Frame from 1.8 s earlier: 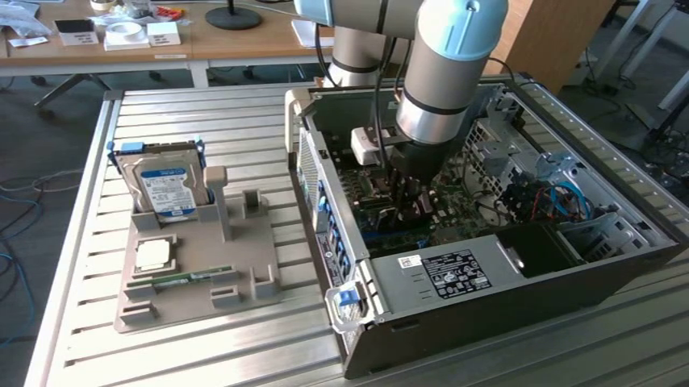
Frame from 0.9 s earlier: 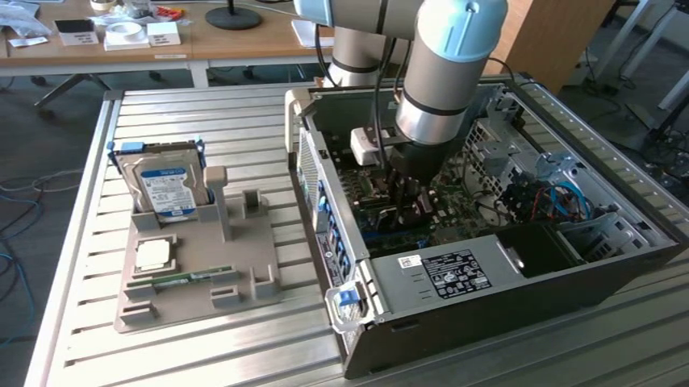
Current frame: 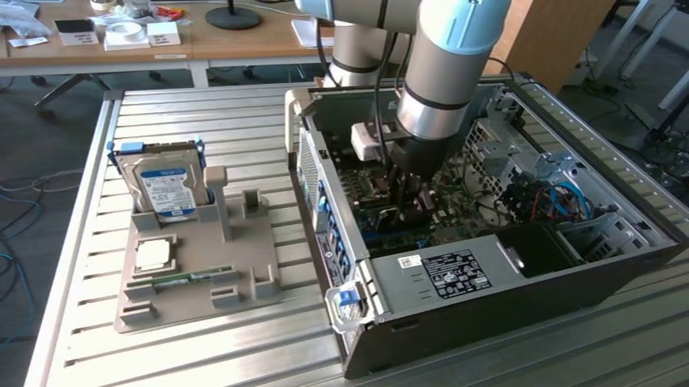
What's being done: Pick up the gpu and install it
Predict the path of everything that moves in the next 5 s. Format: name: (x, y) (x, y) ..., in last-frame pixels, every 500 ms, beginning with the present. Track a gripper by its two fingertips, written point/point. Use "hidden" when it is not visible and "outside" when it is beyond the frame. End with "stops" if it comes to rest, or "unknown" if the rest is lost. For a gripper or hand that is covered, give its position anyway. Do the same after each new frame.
gripper: (393, 208)/(400, 223) (394, 205)/(401, 220) (395, 201)/(402, 217) (396, 198)/(403, 213) (397, 193)/(405, 209) (399, 189)/(406, 204) (400, 185)/(407, 201) (400, 183)/(408, 198) stops

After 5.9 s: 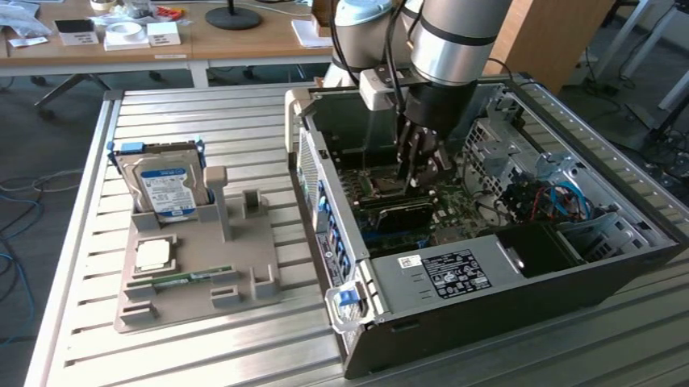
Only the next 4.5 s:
gripper: (402, 178)/(410, 193) (404, 182)/(408, 189) (406, 185)/(406, 186) (406, 186)/(406, 186) (406, 186)/(406, 186) (406, 186)/(406, 186) (405, 189)/(405, 190) (404, 193)/(404, 193) (403, 194)/(403, 195) (402, 198)/(402, 199)

